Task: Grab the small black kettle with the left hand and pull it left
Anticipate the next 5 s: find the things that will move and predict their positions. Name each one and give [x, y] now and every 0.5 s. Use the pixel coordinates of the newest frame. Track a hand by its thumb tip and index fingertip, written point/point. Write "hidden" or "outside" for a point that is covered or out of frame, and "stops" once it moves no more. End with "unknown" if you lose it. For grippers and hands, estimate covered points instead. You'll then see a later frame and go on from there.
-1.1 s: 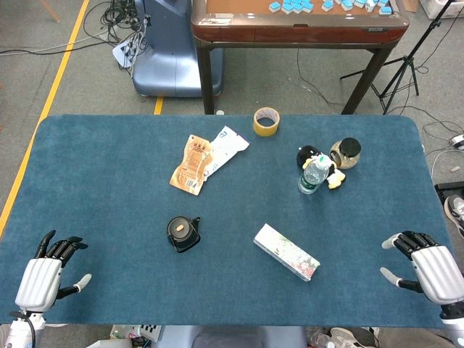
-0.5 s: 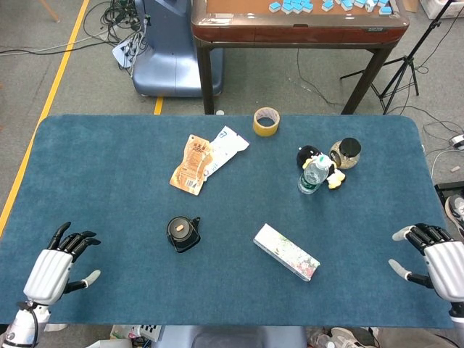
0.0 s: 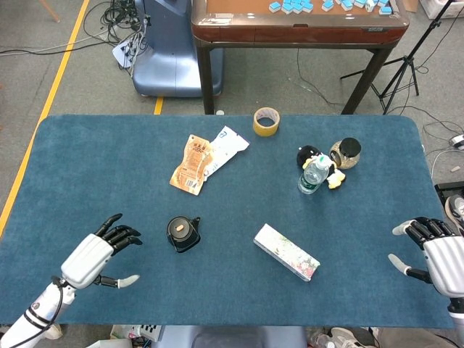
small black kettle: [183, 233] [183, 233] [183, 233] [181, 231] [176, 222] [172, 215] [172, 215] [172, 215] [172, 215] [168, 216] [165, 216]
left robot hand: [138, 276]/[141, 243] [169, 289]/[177, 256] [184, 290]/[190, 260] [186, 287]/[190, 257] [171, 277]/[175, 247] [158, 266]/[161, 236] [167, 260]/[165, 228] [182, 256]/[175, 226] [181, 252]/[170, 225] [171, 245]/[159, 221] [168, 245]/[159, 222]
right robot hand: [389, 255]/[393, 232] [392, 258]/[397, 235] [396, 259]/[401, 237] [397, 260]/[403, 237] [396, 261]/[402, 237] [396, 261]/[402, 238] [400, 263]/[405, 240] stops

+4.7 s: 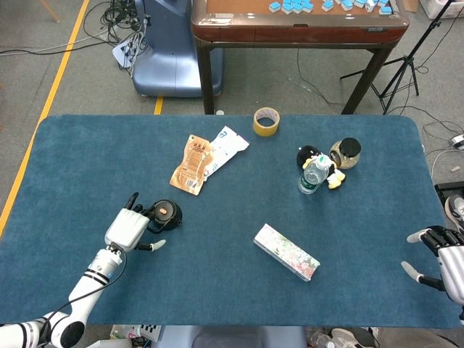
small black kettle: [165, 216] [165, 216] [165, 217] [165, 217] [165, 219] [164, 224] [161, 232] [149, 237] [136, 235] [131, 233] [130, 233]
left robot hand: [165, 241]/[154, 218] [170, 249]/[162, 225] [170, 252]/[165, 227] [171, 253]/[166, 228] [173, 255]/[169, 228] [176, 254]/[169, 231] [177, 248]/[162, 234] [168, 239]/[151, 231] [150, 226]/[137, 226] [140, 219]/[131, 223] [137, 220]/[129, 223]

